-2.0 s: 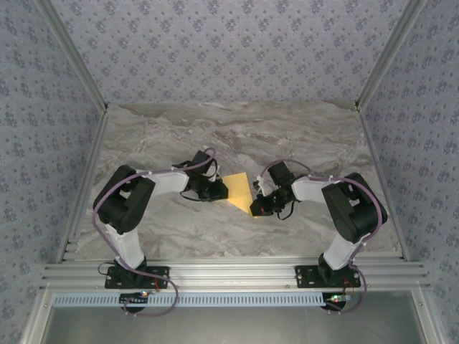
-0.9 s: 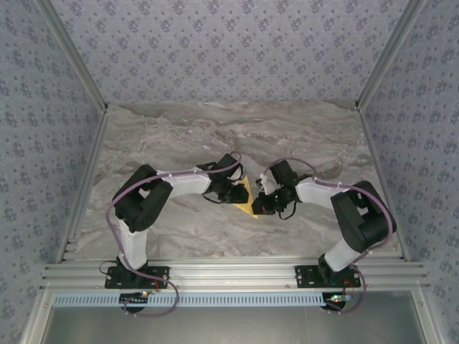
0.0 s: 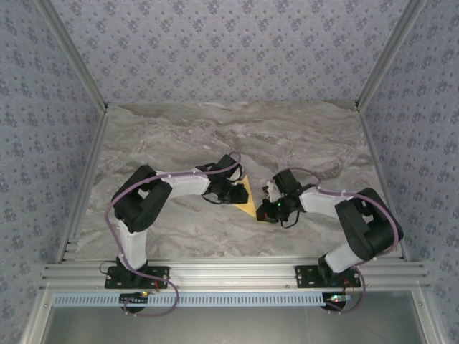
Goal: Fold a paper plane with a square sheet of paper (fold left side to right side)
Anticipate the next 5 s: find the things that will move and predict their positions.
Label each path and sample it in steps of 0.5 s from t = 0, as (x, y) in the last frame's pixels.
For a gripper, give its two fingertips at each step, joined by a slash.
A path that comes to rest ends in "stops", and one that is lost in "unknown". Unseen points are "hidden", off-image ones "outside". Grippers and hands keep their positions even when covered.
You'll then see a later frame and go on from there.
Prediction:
robot's left gripper: (242, 202)/(245, 202) (236, 195)/(243, 194) (224, 199)/(234, 195) (234, 193)/(240, 190) (237, 189)/(242, 186) (238, 188)/(243, 184) (237, 188)/(243, 185) (233, 189)/(241, 183) (222, 190)/(232, 184) (226, 198)/(233, 194) (236, 194)/(243, 190)
robot's right gripper: (257, 220)/(257, 220) (255, 207)/(259, 208) (249, 199)/(256, 199) (250, 202)/(260, 199) (245, 210)/(255, 204) (246, 209)/(254, 204) (247, 208)/(253, 204) (248, 209)/(251, 207) (246, 211)/(249, 210) stops

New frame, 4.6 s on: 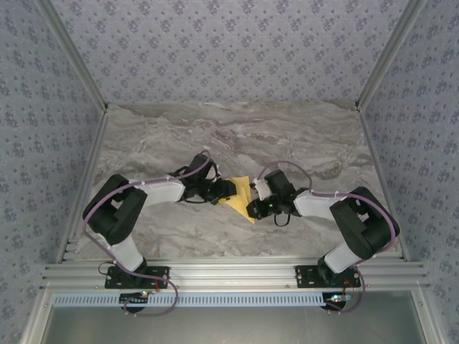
robot's left gripper: (229, 198)/(236, 194) (236, 195)/(242, 191) (235, 197)/(242, 193) (235, 197)/(242, 193) (235, 197)/(242, 193) (235, 197)/(242, 193) (235, 197)/(242, 193) (235, 197)/(242, 193) (237, 192)/(243, 189) (245, 187)/(249, 185) (242, 191)/(246, 188)
robot's right gripper: (247, 212)/(249, 211) (246, 212)/(249, 211) (246, 212)/(248, 212) (243, 206)/(246, 205) (245, 194)/(249, 194) (244, 194)/(247, 195) (247, 194)/(248, 194) stops

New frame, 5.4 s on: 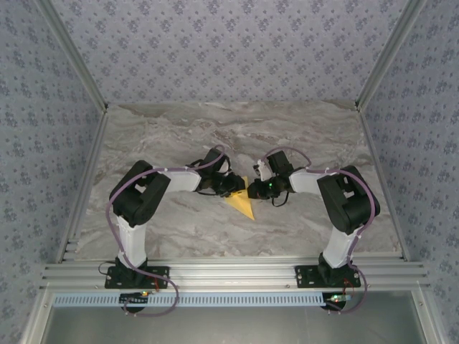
robot's left gripper: (240, 192)/(245, 190) (241, 192)/(244, 190) (241, 192)/(244, 190) (241, 192)/(244, 190) (241, 192)/(244, 190) (241, 192)/(245, 190) (241, 193)/(245, 190) (241, 193)/(245, 191) (240, 193)/(244, 190) (246, 197)/(248, 196) (246, 204)/(248, 203)
robot's right gripper: (247, 196)/(249, 196) (247, 185)/(252, 186) (241, 209)/(245, 209) (243, 213)/(246, 213) (245, 216)/(249, 216) (247, 220)/(250, 220) (250, 227)/(253, 227) (245, 212)/(247, 212) (248, 215)/(248, 215) stops

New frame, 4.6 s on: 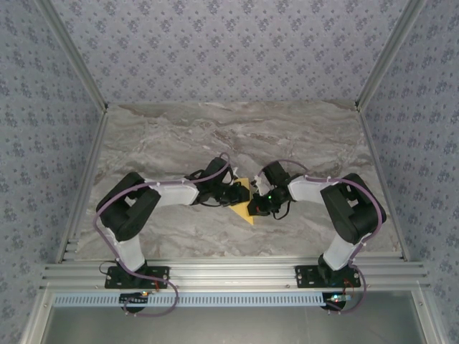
yellow paper sheet: (239, 196) (239, 196) (239, 196) (239, 196) (239, 196) (239, 196) (239, 196) (241, 188) (242, 167) stops
robot's left gripper: (248, 200)/(250, 199) (246, 204)/(248, 203) (243, 199)/(245, 199) (235, 187)/(236, 186) (221, 170)/(223, 169) (214, 168)/(220, 166) (231, 190)/(237, 188) (243, 184)/(243, 184) (240, 152)/(240, 152) (242, 149)/(242, 149) (240, 153)/(242, 152)
robot's right gripper: (249, 215)/(249, 215) (249, 215)/(249, 215) (249, 215)/(249, 215) (249, 215)/(249, 215) (249, 215)/(249, 215) (246, 203)/(253, 202) (257, 188)/(271, 186) (263, 188)/(279, 189) (262, 177)/(268, 182) (245, 175)/(248, 180) (245, 171)/(245, 172)

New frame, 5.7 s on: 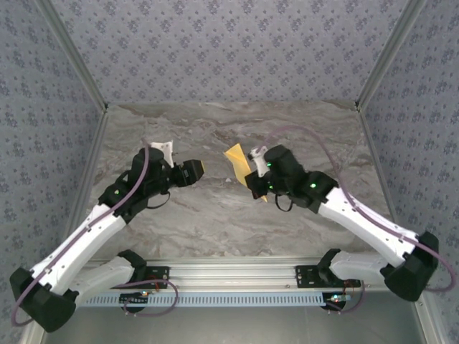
yellow paper sheet: (244, 170) (245, 187) (246, 193) (247, 196) (248, 198) (249, 198) (247, 197) stops
robot's left gripper: (186, 168)/(201, 165) (164, 175)/(182, 170) (163, 177)/(183, 173) (184, 184)/(201, 177) (223, 195)/(237, 189) (240, 191)/(245, 189) (238, 190)/(238, 190) (238, 188)/(238, 188) (238, 189)/(239, 189) (219, 185)/(231, 185) (238, 214)/(252, 223)
robot's right gripper: (247, 178)/(248, 178) (254, 186)/(255, 186) (249, 200)/(251, 195) (232, 212)/(249, 191) (255, 189)/(276, 185) (261, 188)/(278, 190) (253, 191)/(262, 192) (250, 190)/(252, 190) (252, 193)/(252, 193) stops

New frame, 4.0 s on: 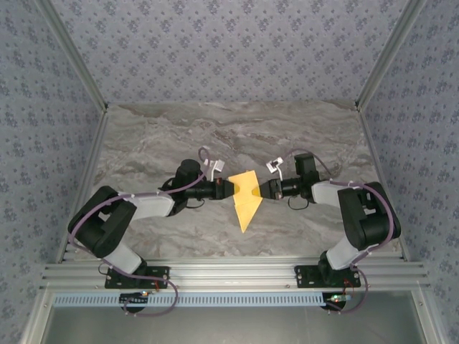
robot's left gripper: (238, 189)/(239, 189) (218, 185)/(231, 185) (238, 214)/(252, 223) (241, 210)/(257, 221) (242, 212)/(251, 219) (240, 214)/(246, 218) (242, 216)/(243, 217) (242, 213)/(243, 214) (243, 211)/(243, 211) (248, 207)/(248, 207) (249, 207)/(249, 207)
robot's right gripper: (252, 193)/(252, 193) (251, 195)/(251, 195) (250, 194)/(250, 194) (249, 195)/(249, 195) (248, 197)/(249, 197) (248, 196)/(248, 196) (248, 196)/(248, 196) (263, 169)/(273, 176) (266, 188)/(277, 193) (255, 190)/(265, 194) (251, 194)/(260, 197)

